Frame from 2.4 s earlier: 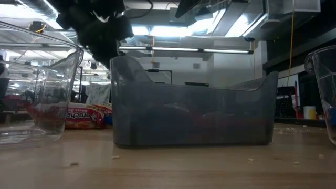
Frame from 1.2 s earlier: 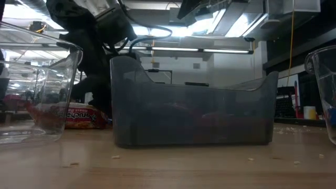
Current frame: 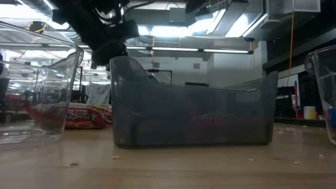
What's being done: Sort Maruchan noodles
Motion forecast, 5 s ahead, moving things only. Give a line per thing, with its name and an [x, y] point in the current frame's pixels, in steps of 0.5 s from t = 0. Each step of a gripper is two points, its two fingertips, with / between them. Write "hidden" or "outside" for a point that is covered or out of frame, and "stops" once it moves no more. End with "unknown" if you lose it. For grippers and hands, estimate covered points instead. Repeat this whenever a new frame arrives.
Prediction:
blue ramen packet: [142, 91] [157, 67] [161, 57] [163, 53] [166, 49] [169, 45] [169, 46] [183, 50] [288, 22] [330, 16] [334, 57]
robot's left gripper: [139, 82]/[139, 82] [144, 54]/[144, 54] [147, 45]/[148, 45] [152, 37]/[152, 37] [154, 34]/[154, 34] [157, 27]/[157, 27] [156, 31]/[157, 28] [146, 34]/[148, 29] [140, 28]/[142, 24] stops
robot's right gripper: outside/[189, 7] outside [171, 25]/[168, 29] [167, 29]/[168, 30] [163, 35]/[165, 34] [164, 35]/[167, 33] [168, 37]/[169, 37] [184, 39]/[184, 39] [286, 3]/[286, 3] outside outside

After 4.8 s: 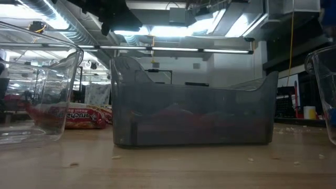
blue ramen packet: [334, 21] [335, 110] stops
robot's left gripper: [140, 29]/[142, 25] [140, 30]/[142, 26] [139, 31]/[141, 27] [139, 32]/[141, 28] [137, 35]/[140, 31] [138, 32]/[140, 28] [130, 17]/[131, 10] [123, 26]/[123, 17] [114, 26]/[115, 17] [113, 28]/[115, 21] [112, 29]/[114, 22]
robot's right gripper: outside outside outside outside outside outside outside [201, 37]/[200, 39] [165, 80]/[165, 79] [163, 109]/[162, 100] [167, 113]/[162, 103]

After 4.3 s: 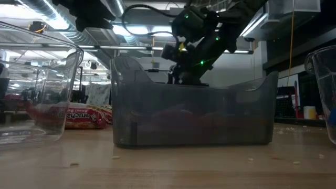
gray plastic bin: [193, 109] [196, 110] [199, 111] stops
orange ramen packet: [176, 125] [176, 125] [176, 125] [174, 118] [162, 84] [129, 31] [100, 5] hidden [5, 5] [13, 60] [16, 93]
robot's left gripper: [113, 27]/[115, 20] [112, 29]/[114, 22] [112, 30]/[114, 23] [112, 30]/[114, 23] [112, 30]/[114, 23] [112, 30]/[114, 23] [112, 28]/[113, 20] [105, 16]/[106, 7] [102, 17]/[103, 8] [100, 22]/[102, 14] [97, 28]/[99, 22]
robot's right gripper: [161, 104]/[160, 97] [165, 107]/[162, 98] [170, 122]/[168, 110] [171, 116]/[172, 112] [161, 68]/[161, 68] [136, 1]/[136, 1] outside outside outside outside [7, 0]/[27, 18]

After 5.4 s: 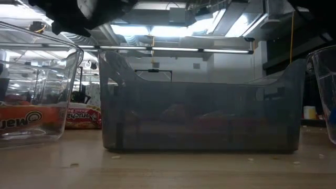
orange ramen packet: [236, 125] [236, 125] [236, 125] [236, 125] [236, 125] [231, 124] [223, 121] [208, 107] [161, 48] [107, 4] [76, 20]
robot's right gripper: [92, 26]/[97, 27] [182, 47]/[183, 47] [223, 73]/[225, 76] [234, 99]/[244, 104] [226, 101]/[244, 105] [220, 111]/[242, 122] [224, 118]/[234, 123] [209, 102]/[209, 102] [164, 34]/[164, 34] outside outside

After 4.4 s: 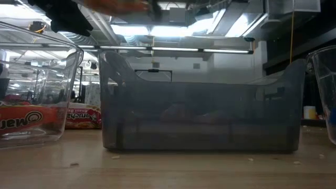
orange ramen packet: [113, 1] [82, 17] [51, 32] [26, 46] [23, 50] [20, 55] [13, 54] hidden hidden [5, 33] [9, 39]
robot's right gripper: outside outside outside outside/[18, 11] [29, 14]/[47, 35] [48, 41]/[58, 47] outside outside outside outside [44, 34]/[49, 40]

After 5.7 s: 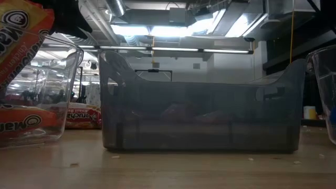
orange ramen packet: [12, 42] [14, 54] [18, 66] [18, 68] [18, 68] [13, 65] [5, 60] [10, 61] [16, 68] [20, 78] [21, 78]
robot's left gripper: [89, 38]/[93, 32] [89, 38]/[93, 32] [88, 40]/[92, 33] [88, 28]/[86, 20] [81, 45]/[81, 45] [60, 46]/[60, 46] [19, 57]/[19, 57] [11, 16]/[11, 16] outside [8, 84]/[8, 84] [41, 4]/[41, 4]
robot's right gripper: outside outside [56, 14]/[59, 16] outside outside outside outside outside outside outside outside

